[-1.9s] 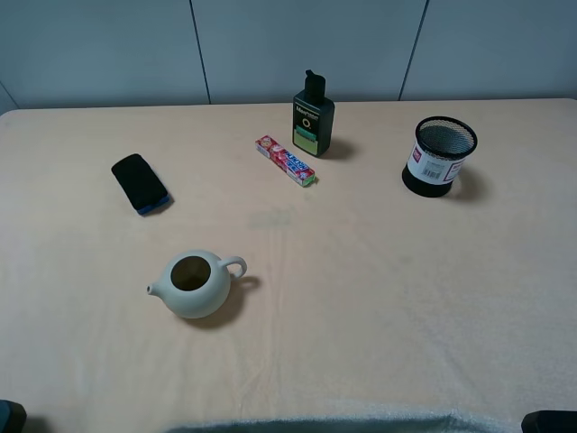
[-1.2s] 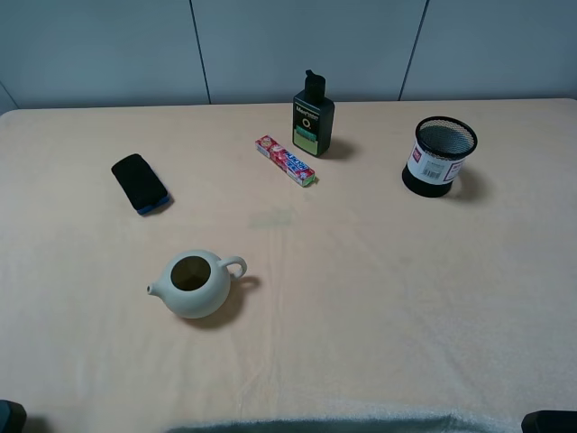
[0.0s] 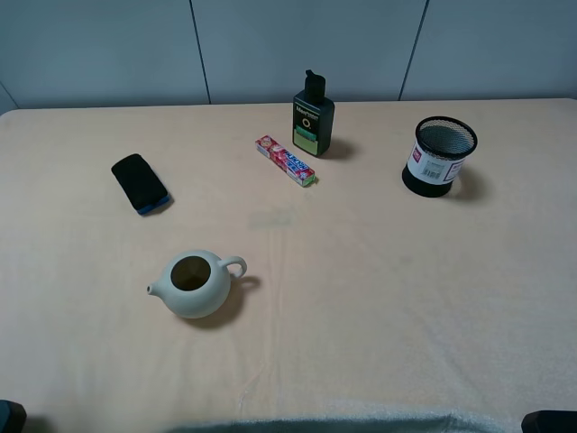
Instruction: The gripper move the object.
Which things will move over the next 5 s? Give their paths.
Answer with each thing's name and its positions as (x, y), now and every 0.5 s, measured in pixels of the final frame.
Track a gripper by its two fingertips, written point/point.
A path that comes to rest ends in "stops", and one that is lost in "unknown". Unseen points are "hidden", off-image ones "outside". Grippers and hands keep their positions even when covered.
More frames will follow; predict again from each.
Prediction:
black robot gripper: outside outside (23, 234)/(0, 206) (90, 258)/(48, 202) (139, 280)/(97, 213) (187, 290)/(154, 225) (210, 297)/(178, 232) (214, 306)/(181, 241) (218, 316)/(184, 249) (217, 321)/(182, 252) (212, 325)/(175, 256)

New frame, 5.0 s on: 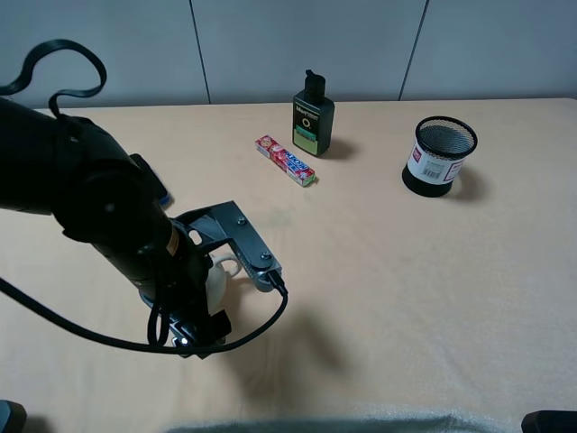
pale ceramic teapot: (192, 283) (185, 281) (191, 286) (192, 287) (188, 290) (187, 275) (200, 245) (254, 228) (325, 222) (373, 223) (409, 221)
black robot gripper: (212, 325)/(175, 256) (208, 325)/(169, 257) (208, 316)/(179, 264) (209, 315)/(179, 264) (205, 318)/(175, 268) (205, 304)/(175, 251) (219, 274)/(188, 222) (276, 256)/(241, 204) (345, 249)/(308, 197) (393, 250)/(358, 198) (429, 247)/(394, 196)

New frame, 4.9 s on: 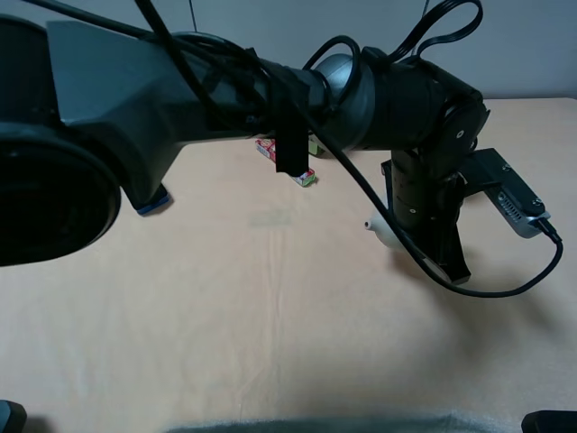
pale ceramic teapot: (407, 221) (424, 218) (432, 221) (436, 221) (438, 220) (441, 219) (446, 222) stops
black robot gripper: (426, 247)/(391, 196) (442, 245)/(409, 196) (450, 247)/(418, 198) (457, 247)/(418, 196) (465, 250)/(414, 191) (470, 252)/(412, 186) (473, 251)/(412, 184) (470, 249)/(405, 177) (448, 237)/(381, 167) (426, 216)/(355, 147) (405, 174)/(326, 106)

